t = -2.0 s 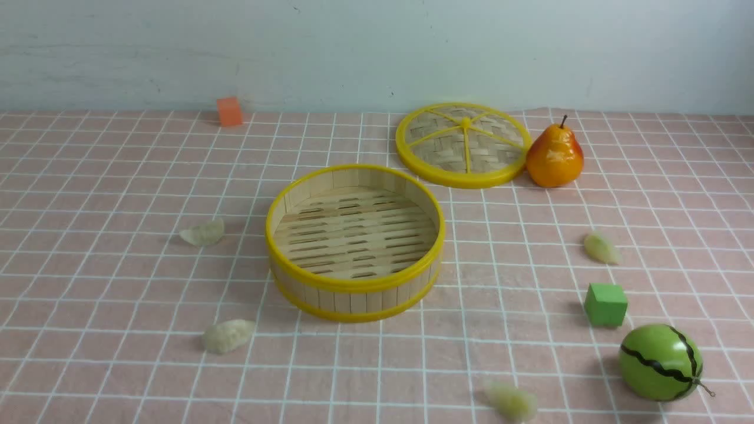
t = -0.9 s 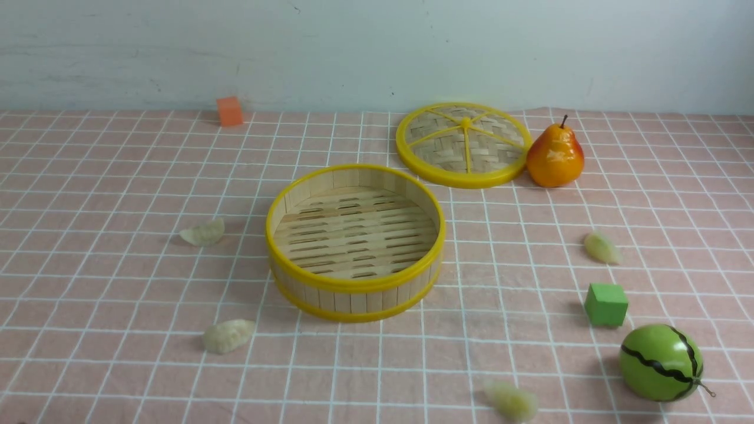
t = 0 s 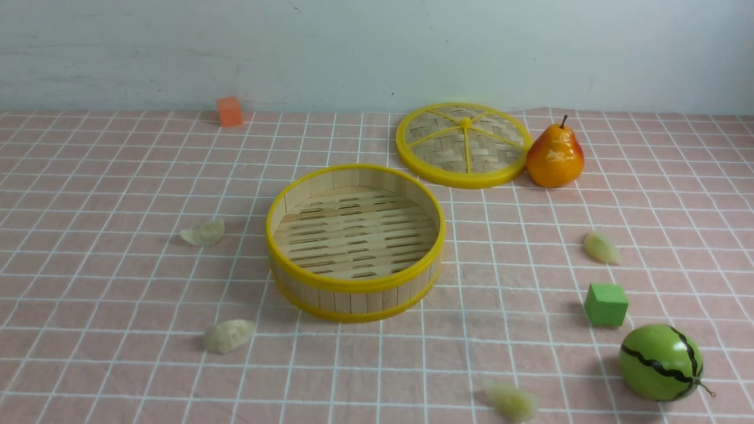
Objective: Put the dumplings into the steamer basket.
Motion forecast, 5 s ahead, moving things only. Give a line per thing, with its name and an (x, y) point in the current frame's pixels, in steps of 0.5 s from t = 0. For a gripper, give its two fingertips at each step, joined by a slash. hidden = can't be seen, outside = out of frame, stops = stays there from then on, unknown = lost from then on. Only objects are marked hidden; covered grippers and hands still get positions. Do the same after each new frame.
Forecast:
white dumpling: (229, 336) (229, 336) (229, 336) (224, 337) (254, 280) (306, 255) (326, 264) stops
white dumpling: (204, 232) (204, 232) (204, 232) hidden (204, 232) (204, 232) (204, 232) (205, 233) (214, 226) (257, 196) (330, 213)
robot's left gripper: outside (79, 212)/(79, 212) (221, 306)/(227, 307) (219, 317)/(255, 342) (227, 311)/(245, 316) (330, 229)/(346, 233) (286, 182)/(326, 190) (197, 219)/(231, 226) (208, 225)/(232, 230) (270, 162)/(294, 158) (331, 200)/(357, 204)
robot's right gripper: outside (737, 289)/(750, 287) (596, 353)/(596, 353) (557, 367)/(557, 367) (556, 365)/(556, 365) (548, 357)/(549, 357) (546, 356)/(548, 355) (530, 389)/(532, 388) (525, 396)/(529, 394) (524, 391)/(529, 389) (524, 406)/(530, 403)

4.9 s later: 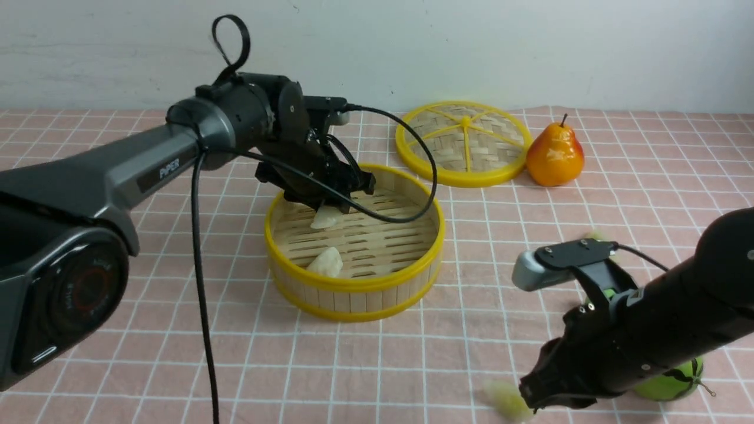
pale green dumpling: (601, 247) hidden (601, 247) (601, 247) (492, 225) (383, 206) (384, 220) (384, 220) (384, 220) hidden (384, 220)
pale green dumpling: (510, 400) (510, 400) (510, 400) (510, 400) (510, 400) (510, 400) (511, 401) (515, 404) (496, 380) (396, 274) (371, 251)
robot's left gripper: (332, 202)/(354, 204) (281, 77)/(315, 81) (170, 58)/(189, 59) (18, 321)/(38, 323) outside outside (6, 394)/(6, 394) (9, 385)/(9, 385) (6, 383)/(6, 383) (1, 376)/(1, 376) (2, 370)/(2, 370)
robot's right gripper: (523, 397)/(529, 394) (541, 354)/(549, 350) (583, 232)/(616, 227) (587, 252)/(613, 246) (512, 174)/(527, 169) (373, 221)/(390, 211) (428, 185)/(470, 158) (492, 398)/(528, 372) (493, 388)/(509, 375) (364, 223)/(379, 211) (352, 227)/(390, 201)

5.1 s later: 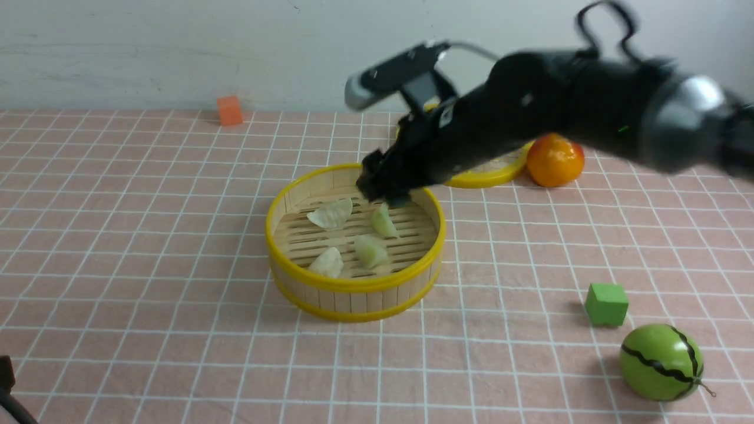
robot's left gripper: (2, 370)/(2, 370) (1, 370)/(2, 370) (0, 370)/(3, 369) outside/(4, 370) outside/(4, 370) outside/(5, 370) outside/(5, 372) outside outside stops
robot's right gripper: (360, 190)/(398, 165) (572, 210)/(572, 210) outside (723, 404)/(724, 402) outside outside stops

